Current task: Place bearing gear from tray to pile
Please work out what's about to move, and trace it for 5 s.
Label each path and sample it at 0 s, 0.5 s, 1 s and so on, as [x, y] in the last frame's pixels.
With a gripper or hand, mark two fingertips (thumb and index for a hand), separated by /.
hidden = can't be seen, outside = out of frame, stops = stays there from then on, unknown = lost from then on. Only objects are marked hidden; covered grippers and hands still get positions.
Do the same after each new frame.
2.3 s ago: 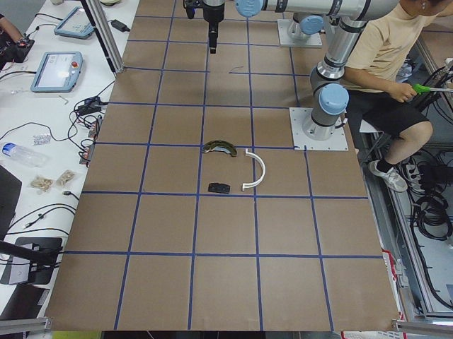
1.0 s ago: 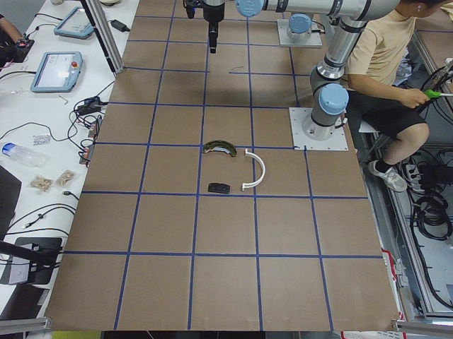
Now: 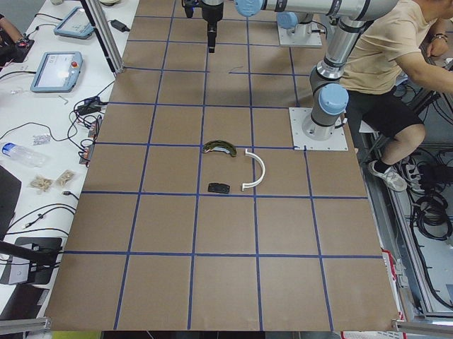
hand on the left: outside outside outside outside outside outside outside [443, 82]/[446, 89] [437, 79]/[439, 87] [431, 76]/[431, 84] [424, 74]/[424, 82]
robot's right gripper: outside outside outside outside outside outside outside outside [207, 28]/[207, 27] [212, 60]/[213, 58] [218, 76]/[218, 75]

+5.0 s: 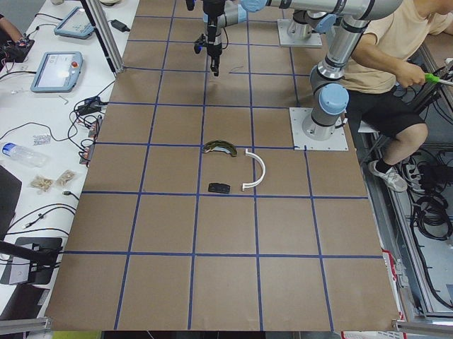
small black bearing gear: [216, 75] [216, 78] [215, 81] [215, 83] hidden hidden hidden hidden [204, 91] [204, 119] [203, 147]
hand on the left: [424, 73]/[423, 82] outside outside outside outside outside outside outside [430, 83]/[428, 90] outside outside
robot's left gripper: [210, 49]/[211, 34] [209, 51]/[209, 37] [208, 65]/[208, 52] [216, 81]/[216, 69] [218, 87]/[219, 75] [215, 89]/[216, 79] [214, 88]/[214, 81] [212, 84]/[212, 81] [201, 84]/[201, 81] [199, 107]/[199, 103] [204, 144]/[205, 139]
robot's right gripper: [218, 76]/[218, 75] [206, 62]/[208, 55] [199, 22]/[202, 13] outside outside outside outside outside stops

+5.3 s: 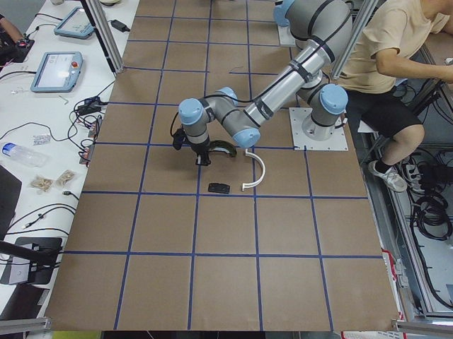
small black bearing gear: [202, 164] [211, 168] [219, 172] stops
robot's left gripper: [206, 164]/[207, 160] [215, 175]/[216, 170] [209, 175]/[213, 160] [198, 149]/[204, 131] [202, 101]/[204, 84] [216, 66]/[214, 51] [217, 59]/[217, 45] [218, 64]/[218, 50] [216, 65]/[217, 52] [217, 69]/[217, 58] [221, 75]/[221, 65]
robot's right gripper: outside outside outside [206, 22]/[206, 20] [212, 51]/[213, 48] [222, 71]/[223, 68] [217, 70]/[220, 65] [203, 41]/[206, 32] [208, 6]/outside outside outside

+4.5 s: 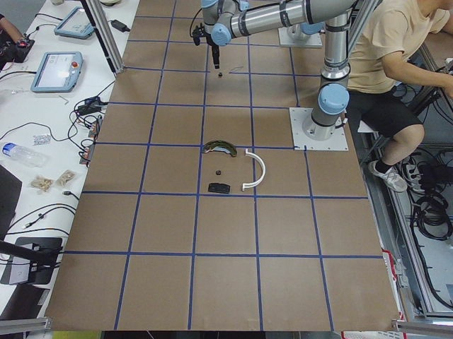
small black bearing gear: [220, 74] [220, 74] [220, 74] [220, 74] [218, 74] [216, 74] [213, 78] [207, 90] [205, 107] [209, 130] [213, 153]
hand on the left: outside outside outside [391, 114]/[386, 118] [384, 118]/[379, 121] [376, 121]/[372, 125] [371, 124]/[368, 128] [372, 126]/[369, 131] [373, 127]/[370, 132] [375, 126]/[372, 131] [377, 125]/[375, 131]
hand on the right: outside outside outside [404, 89]/[409, 95] [401, 91]/[404, 97] [397, 93]/[400, 100] [393, 91]/[394, 99] [387, 83]/[386, 89] [382, 79]/[380, 84] [381, 81]/[379, 86] [380, 83]/[377, 88]
robot's left gripper: [217, 69]/[217, 58] [221, 75]/[220, 64] [223, 78]/[223, 68] [220, 79]/[220, 70] [221, 79]/[221, 74] [220, 78]/[220, 75] [213, 76]/[213, 72] [208, 82]/[209, 78] [209, 114]/[210, 109] [210, 148]/[211, 143] [217, 166]/[218, 161]

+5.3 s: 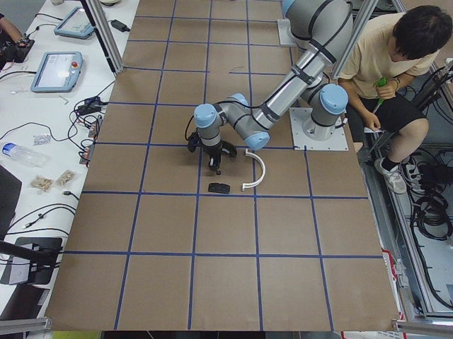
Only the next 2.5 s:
hand on the left: [379, 125]/[376, 131] [381, 132]/[378, 137] [372, 139]/[369, 144] [368, 146]/[365, 151] [368, 154]/[365, 160] [369, 163]/[365, 170]
hand on the right: [379, 84]/[377, 90] [390, 92]/[388, 99] [381, 100]/[379, 106] [378, 107]/[376, 113] [381, 110]/[379, 116] [383, 114]/[383, 120]
robot's left gripper: [218, 168]/[219, 163] [213, 169]/[217, 155] [208, 151]/[212, 135] [208, 93]/[210, 77] [215, 54]/[216, 40] [217, 54]/[219, 41]

